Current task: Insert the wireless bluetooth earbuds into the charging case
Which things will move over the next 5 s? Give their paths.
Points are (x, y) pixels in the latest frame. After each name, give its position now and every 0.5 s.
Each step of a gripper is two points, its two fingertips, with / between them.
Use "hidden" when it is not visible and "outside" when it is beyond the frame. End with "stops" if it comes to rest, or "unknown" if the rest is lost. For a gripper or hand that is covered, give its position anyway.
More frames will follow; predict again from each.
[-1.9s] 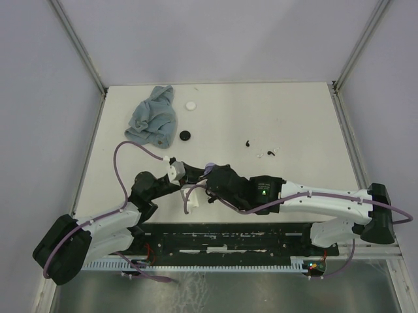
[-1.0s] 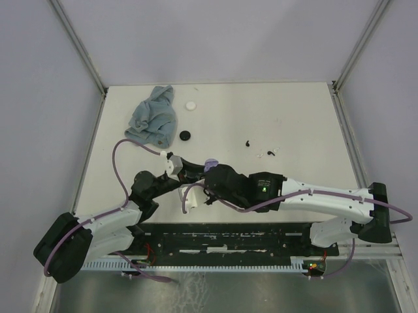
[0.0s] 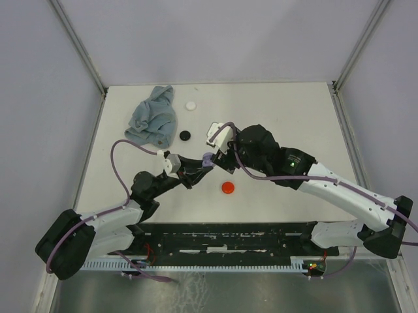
purple charging case: (208, 160) (208, 158) (208, 158) (208, 159) (208, 160) (208, 163) (210, 166) (213, 167) (216, 167) (215, 167) (212, 178)
robot's left gripper: (210, 161)/(212, 166) (209, 160)/(212, 165) (209, 160)/(212, 164) (209, 161)/(212, 165) (210, 161)/(212, 166) (212, 164)/(214, 168) (213, 167)/(214, 171) (215, 169)/(217, 174) (218, 166)/(220, 170) (215, 165)/(217, 168) (211, 183)/(214, 183)
robot's right gripper: (217, 157)/(226, 139) (214, 161)/(223, 143) (212, 164)/(221, 145) (217, 157)/(228, 139) (214, 161)/(224, 142) (209, 165)/(219, 146) (213, 163)/(222, 143) (217, 178)/(219, 158) (217, 179)/(218, 161) (226, 176)/(233, 158) (239, 174)/(252, 161)

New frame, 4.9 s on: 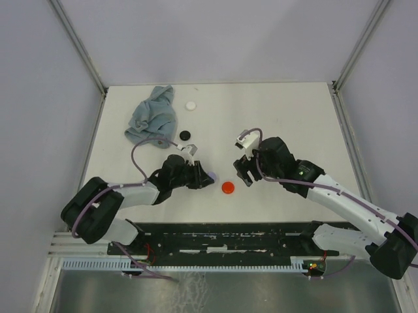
black charging case: (185, 136) (185, 136) hidden hidden (185, 136) (185, 137) (191, 140) (202, 144) (213, 148) (216, 147) (218, 146)
robot's left gripper: (210, 181)/(213, 181) (214, 183)/(220, 182) (192, 172)/(205, 170) (178, 147)/(192, 145) (177, 136)/(190, 134) (180, 135)/(191, 134) (187, 148)/(197, 145) (202, 153)/(209, 148) (213, 150)/(217, 143) (216, 151)/(220, 144) (216, 149)/(220, 143)
robot's right gripper: (237, 174)/(251, 160) (239, 173)/(253, 160) (241, 173)/(256, 160) (242, 173)/(257, 160) (241, 173)/(256, 160) (241, 173)/(256, 160) (236, 173)/(251, 162) (225, 164)/(238, 156) (215, 157)/(227, 151) (216, 152)/(224, 148) (217, 148)/(220, 147)

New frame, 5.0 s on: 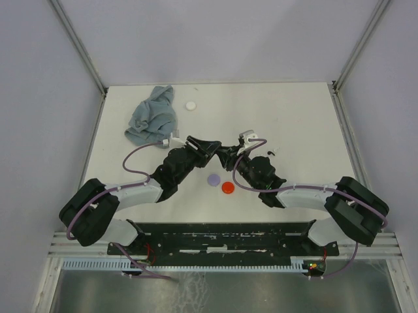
black charging case: (217, 147) (219, 143) (226, 142) (224, 144) (217, 147) (213, 148) (213, 151) (216, 157) (216, 162) stops
robot's left gripper: (217, 149)/(220, 143) (212, 146)/(217, 139) (205, 139)/(212, 140) (213, 148)/(217, 157) (215, 148)/(217, 159) (216, 149)/(217, 159) (216, 152)/(216, 157) (218, 158)/(219, 163) (219, 163)/(220, 168) (219, 161)/(220, 169) (219, 159)/(221, 167)
robot's right gripper: (217, 149)/(221, 147) (219, 146)/(222, 145) (231, 144)/(233, 143) (227, 146)/(229, 144) (220, 148)/(221, 146) (217, 151)/(218, 148) (216, 154)/(217, 150) (220, 158)/(222, 148) (218, 164)/(219, 160) (219, 163)/(219, 161) (219, 161)/(219, 158)

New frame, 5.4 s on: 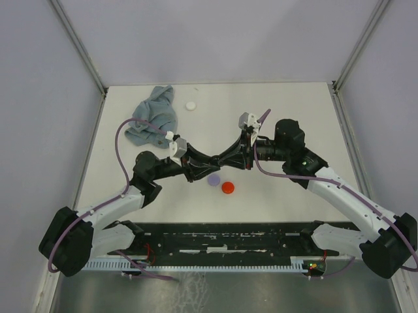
black charging case: (216, 160) (216, 161) (217, 160) (219, 160) (210, 158) (209, 158) (210, 159) (210, 159) (210, 160) (207, 161) (203, 163)
robot's left gripper: (219, 161)/(220, 167) (219, 162)/(220, 168) (218, 165)/(219, 170) (218, 164)/(219, 168) (210, 163)/(212, 166) (209, 162)/(211, 165) (209, 164)/(211, 167) (209, 164)/(211, 167) (210, 165)/(212, 168) (206, 167)/(208, 170) (204, 167)/(206, 171)
robot's right gripper: (219, 160)/(219, 157) (218, 161)/(219, 155) (219, 157)/(223, 148) (225, 148)/(233, 138) (246, 146)/(259, 141) (266, 146)/(275, 142) (268, 150)/(273, 146) (267, 154)/(271, 152) (268, 154)/(271, 153) (265, 149)/(268, 148) (244, 144)/(247, 144)

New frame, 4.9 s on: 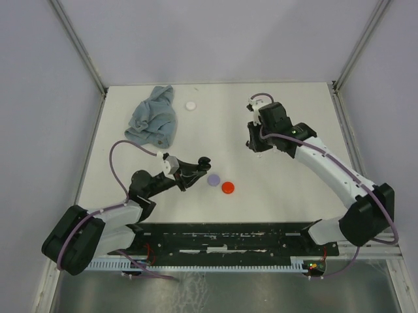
black charging case: (204, 163) (202, 164) (201, 164) (199, 163) (199, 163) (198, 162) (196, 159) stops
robot's left gripper: (204, 167)/(206, 171) (203, 166)/(205, 171) (202, 166)/(204, 171) (200, 165)/(202, 170) (200, 166)/(202, 170) (199, 164)/(202, 169) (198, 163)/(200, 166) (195, 160)/(198, 164) stops
robot's right gripper: (251, 146)/(254, 145) (226, 147)/(229, 146) (203, 156)/(205, 155) (196, 161)/(198, 160) (196, 162)/(198, 161) (194, 164)/(200, 161) (203, 160)/(214, 154) (238, 145)/(250, 141) (245, 143)/(254, 141) (245, 144)/(250, 143) (243, 146)/(245, 145)

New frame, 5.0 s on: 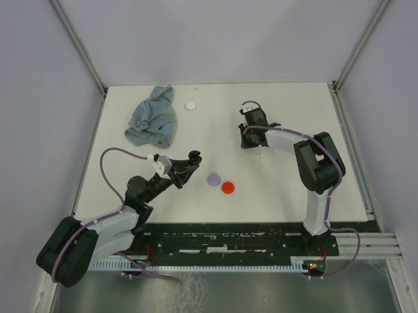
robot's right gripper: (243, 146)/(245, 146) (238, 166)/(241, 165) (245, 168)/(252, 165) (250, 159)/(258, 157) (247, 172)/(254, 170) (244, 162)/(252, 159) (242, 157)/(250, 155) (239, 159)/(246, 159) (237, 160)/(243, 160) (238, 161)/(241, 161) (238, 164)/(241, 163)

